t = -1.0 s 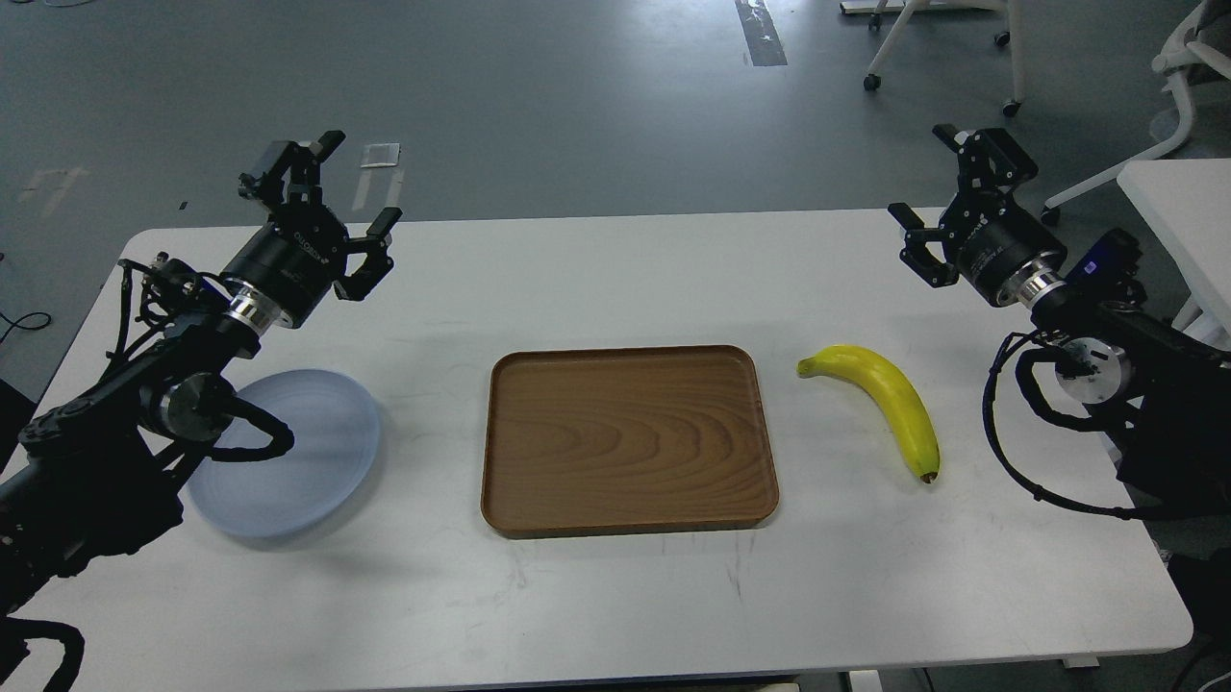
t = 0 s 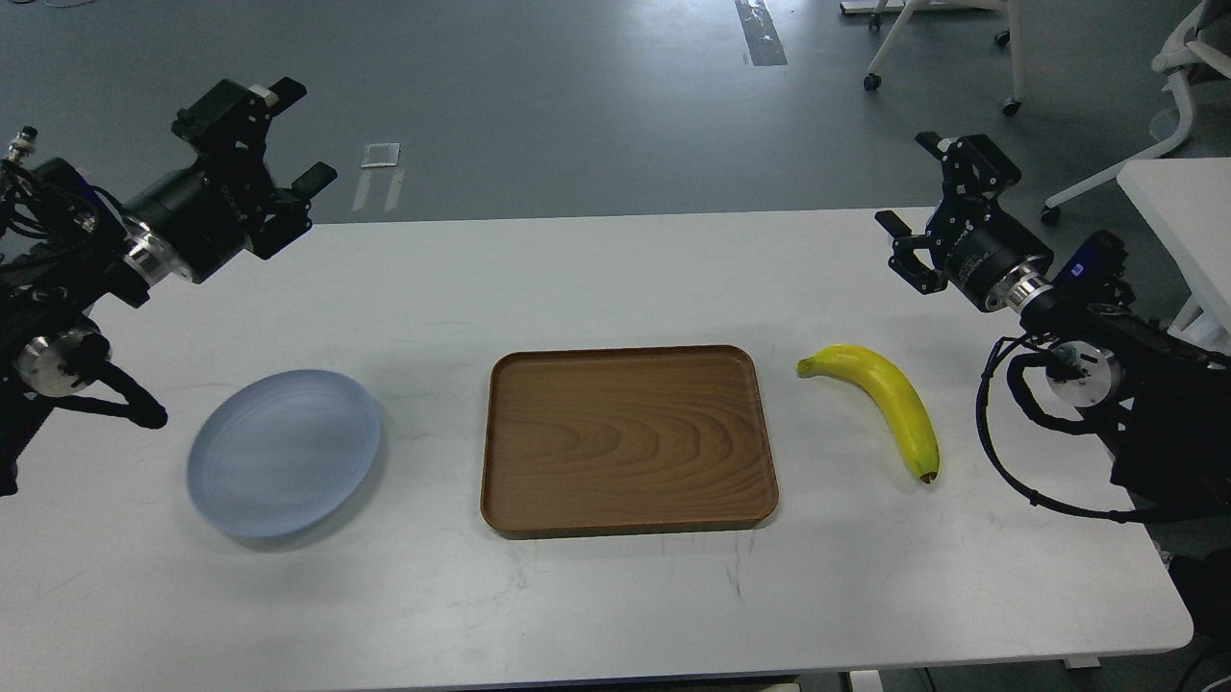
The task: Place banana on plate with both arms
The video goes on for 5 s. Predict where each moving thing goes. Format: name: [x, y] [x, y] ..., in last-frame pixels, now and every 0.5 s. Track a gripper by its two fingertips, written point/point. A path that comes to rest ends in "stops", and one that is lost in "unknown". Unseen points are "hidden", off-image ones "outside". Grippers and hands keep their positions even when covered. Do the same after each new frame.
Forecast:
light blue plate: [285, 454] [285, 454] [285, 454] [285, 454] [286, 458] [331, 394] [482, 369] [555, 404] [601, 427] [613, 433] [615, 434]
robot's left gripper: [302, 85]/[329, 161] [311, 304]/[252, 291] [207, 415]/[138, 408] [228, 448]/[176, 447] [210, 454]/[210, 454] [227, 376]/[227, 376] [446, 322]/[446, 322] [543, 371]/[543, 371] [567, 380]/[529, 362] [613, 268]/[564, 282] [346, 6]/[385, 93]
robot's right gripper: [927, 135]/[886, 207] [923, 141]/[883, 213] [920, 142]/[881, 214] [920, 144]/[881, 216] [916, 148]/[879, 220] [916, 149]/[878, 220] [917, 149]/[879, 220] [916, 152]/[878, 224] [915, 154]/[878, 225] [919, 125]/[887, 199] [804, 185]/[848, 219]

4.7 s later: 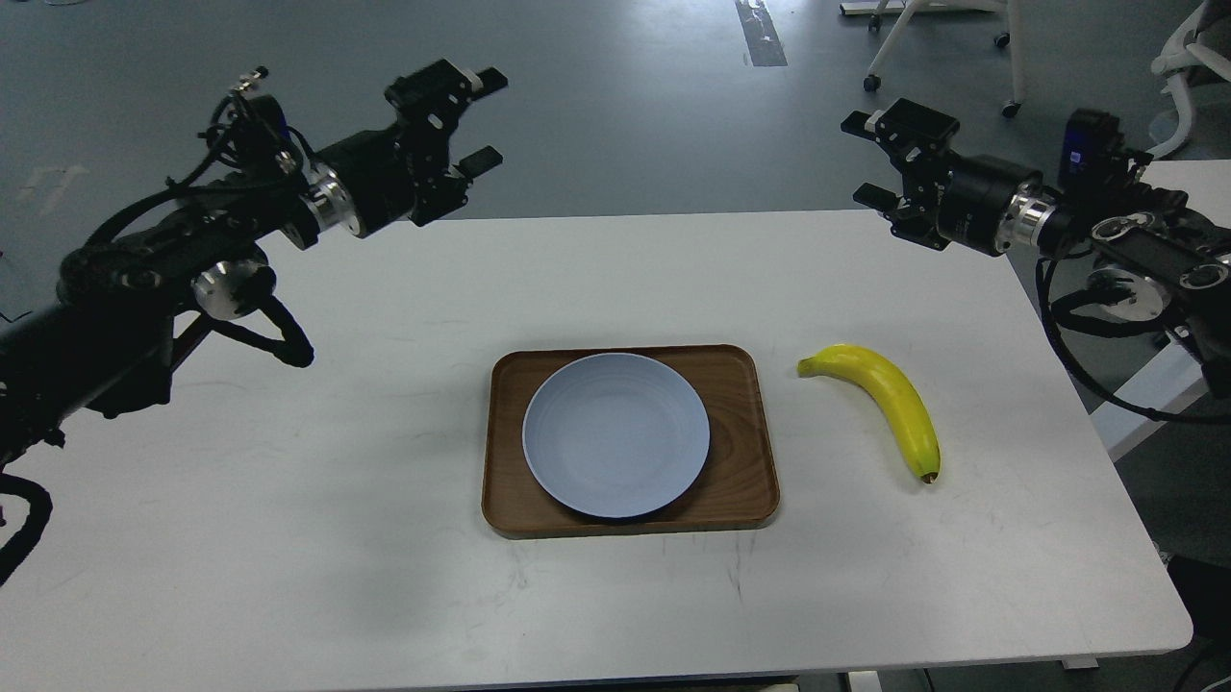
yellow banana: [885, 398] [885, 398] [885, 398] [888, 397] [882, 368] [773, 339] [661, 360] [658, 363] [650, 378] [642, 398] [635, 411]
robot's left gripper: [498, 72]/[499, 146] [325, 15]/[369, 101] [327, 29]/[370, 114] [322, 29]/[366, 113] [323, 29]/[367, 113] [329, 27]/[373, 112] [307, 21]/[352, 107] [294, 14]/[342, 100] [279, 19]/[328, 105] [270, 16]/[320, 102] [288, 53]/[341, 133]
robot's right gripper: [854, 117]/[861, 185] [821, 302]/[880, 294] [866, 360]/[927, 335] [862, 396]/[895, 382] [890, 375]/[903, 370] [730, 325]/[742, 320] [651, 361]/[665, 356] [647, 365]/[663, 361] [634, 396]/[668, 389] [620, 387]/[673, 377] [674, 166]/[698, 223]

